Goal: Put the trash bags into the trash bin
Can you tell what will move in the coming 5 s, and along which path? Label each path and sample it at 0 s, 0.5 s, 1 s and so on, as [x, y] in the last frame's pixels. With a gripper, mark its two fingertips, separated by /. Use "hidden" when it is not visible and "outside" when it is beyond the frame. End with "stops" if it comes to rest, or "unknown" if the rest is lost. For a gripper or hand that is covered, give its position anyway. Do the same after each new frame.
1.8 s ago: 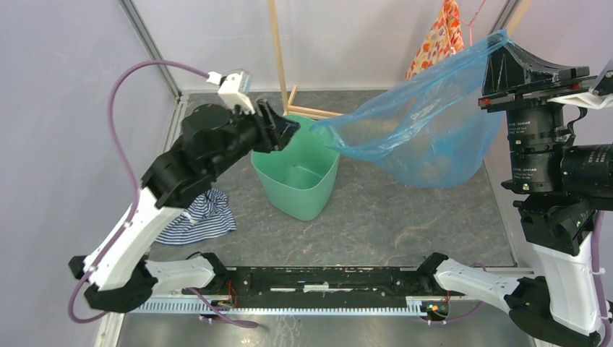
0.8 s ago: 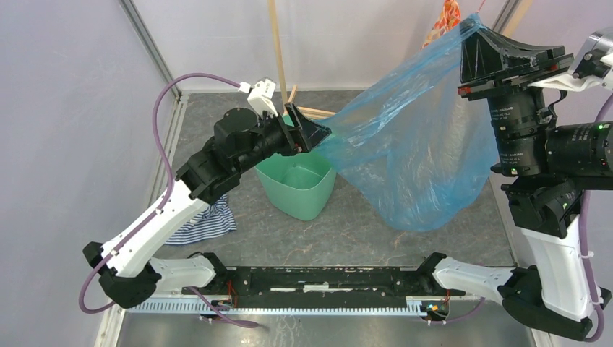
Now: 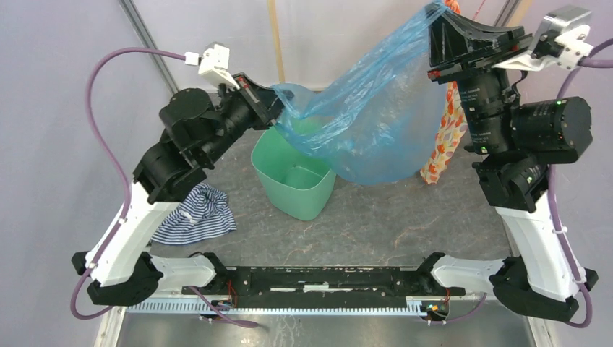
blue plastic trash bag: [375, 119] [321, 103] [308, 109] [307, 120] [301, 125] [296, 123] [293, 123] [295, 124] [298, 125] [298, 129] [297, 133]
robot's left gripper: [293, 93]/[293, 93] [248, 101]/[248, 101] [243, 101]/[243, 101] [249, 101]/[249, 101] [256, 98]/[256, 98] [243, 83]/[243, 83] [248, 91]/[248, 91] [254, 92]/[254, 92] [255, 92]/[255, 92] [265, 96]/[265, 96] [267, 109]/[267, 109]
robot's right gripper: [432, 1]/[432, 1] [375, 8]/[375, 8] [364, 13]/[364, 13] [360, 35]/[360, 35] [340, 49]/[340, 49] [303, 46]/[303, 46] [298, 63]/[298, 62] [309, 97]/[331, 82] [340, 145]/[365, 129] [317, 150]/[320, 149] [314, 157]/[327, 147]

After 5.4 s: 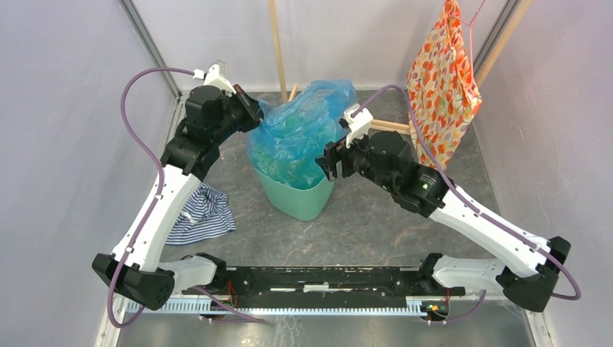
blue plastic trash bag: [299, 132] [298, 132] [302, 136] [305, 140] [305, 145] [305, 147] [306, 148] [306, 149] [308, 149] [312, 148] [313, 151]
robot's left gripper: [271, 107]/[271, 107] [276, 106]/[276, 106] [276, 112]/[276, 112] [273, 121]/[273, 121] [270, 130]/[270, 130] [269, 131]/[269, 131] [266, 133]/[266, 133] [266, 131]/[266, 131] [267, 131]/[267, 131] [267, 141]/[267, 141] [264, 143]/[264, 143]
robot's right gripper: [315, 159]/[335, 145] [291, 174]/[310, 159] [310, 161]/[314, 159] [293, 180]/[311, 159] [282, 137]/[301, 112] [290, 140]/[299, 119] [292, 146]/[297, 128] [291, 153]/[299, 126] [298, 157]/[305, 131] [322, 92]/[351, 74] [328, 100]/[350, 91]

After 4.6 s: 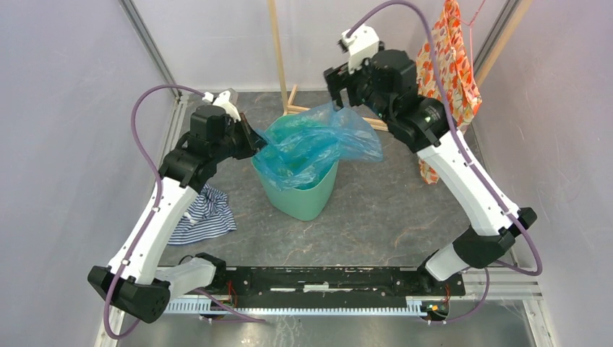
blue plastic trash bag: [312, 148] [313, 151] [305, 164] [304, 161] [304, 161] [304, 161] [305, 159] [303, 152] [296, 147] stops
robot's left gripper: [267, 142]/[267, 142] [264, 144]/[264, 144] [264, 144]/[264, 144] [266, 138]/[266, 138] [266, 138]/[266, 138] [266, 137]/[266, 137] [266, 137]/[266, 137] [258, 138]/[258, 138] [248, 143]/[248, 143] [246, 159]/[246, 159] [251, 171]/[251, 171]
robot's right gripper: [330, 86]/[359, 70] [325, 107]/[346, 97] [301, 135]/[304, 133] [299, 142]/[313, 131] [294, 125]/[313, 104] [296, 158]/[303, 136] [302, 152]/[302, 151] [298, 104]/[298, 104] [294, 94]/[294, 94] [293, 98]/[293, 98] [303, 97]/[303, 97]

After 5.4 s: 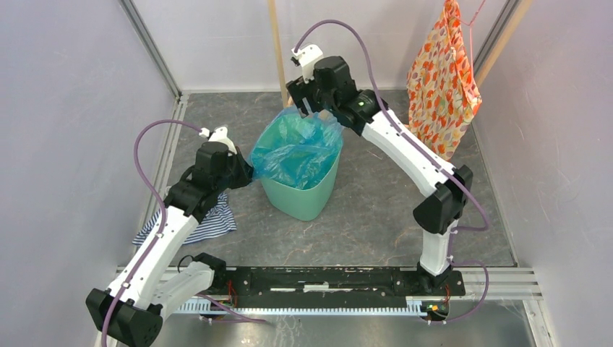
blue plastic trash bag: [298, 150] [299, 147] [299, 146] [300, 146] [301, 152] [303, 157] [301, 164] [299, 168] [302, 169] stops
robot's right gripper: [298, 101]/[320, 87] [320, 96]/[345, 82] [330, 126]/[351, 116] [342, 125]/[342, 125] [361, 149]/[361, 149] [369, 176]/[369, 176] [356, 198]/[356, 198] [365, 199]/[365, 199] [355, 183]/[374, 170] [342, 162]/[357, 149] [302, 162]/[311, 150]

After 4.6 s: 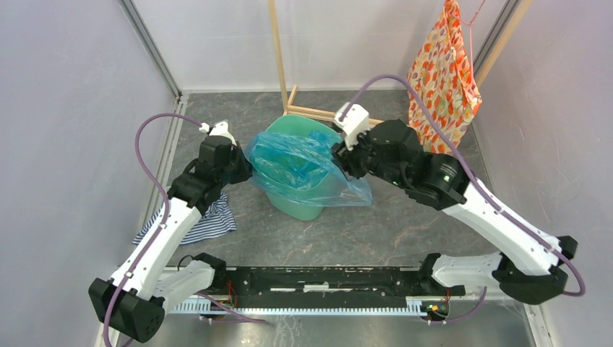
blue plastic trash bag: [306, 170] [305, 170] [304, 169] [302, 162] [299, 153] [296, 151] [295, 152] stops
robot's right gripper: [331, 159]/[343, 146] [304, 165]/[312, 153] [314, 155]/[314, 154] [322, 114]/[322, 114] [317, 101]/[317, 101] [313, 99]/[313, 99] [318, 101]/[318, 101] [323, 103]/[323, 103] [335, 99]/[340, 97] [315, 121]/[327, 112] [309, 145]/[324, 130]

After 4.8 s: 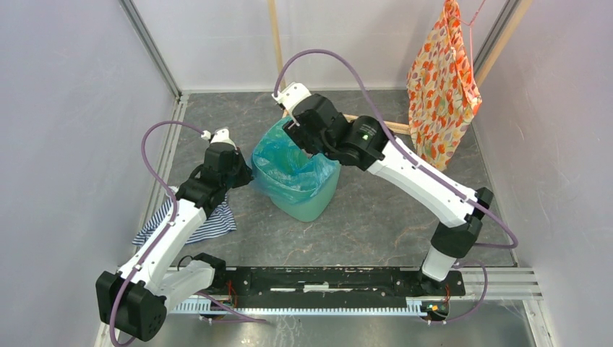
blue plastic trash bag: [297, 156] [297, 155] [302, 152] [304, 152] [303, 153] [303, 155] [303, 159] [306, 165] [314, 170] stops
green trash bin: [300, 166] [300, 166] [301, 164] [302, 163] [302, 163] [303, 162] [303, 165] [305, 168] [314, 170] stops
robot's left gripper: [250, 171]/[250, 171] [250, 171]/[250, 171] [251, 171]/[251, 171] [252, 171]/[252, 171] [251, 169]/[251, 169] [253, 155]/[253, 155] [256, 155]/[256, 155] [264, 170]/[264, 170] [275, 198]/[275, 198] [272, 199]/[273, 199] [263, 194]/[269, 191]
robot's right gripper: [306, 139]/[322, 125] [322, 137]/[326, 134] [356, 137]/[356, 137] [361, 146]/[361, 146] [350, 159]/[350, 159] [352, 171]/[352, 171] [350, 177]/[350, 177] [353, 175]/[353, 175] [363, 170]/[363, 170] [363, 172]/[363, 172] [365, 174]/[373, 173]

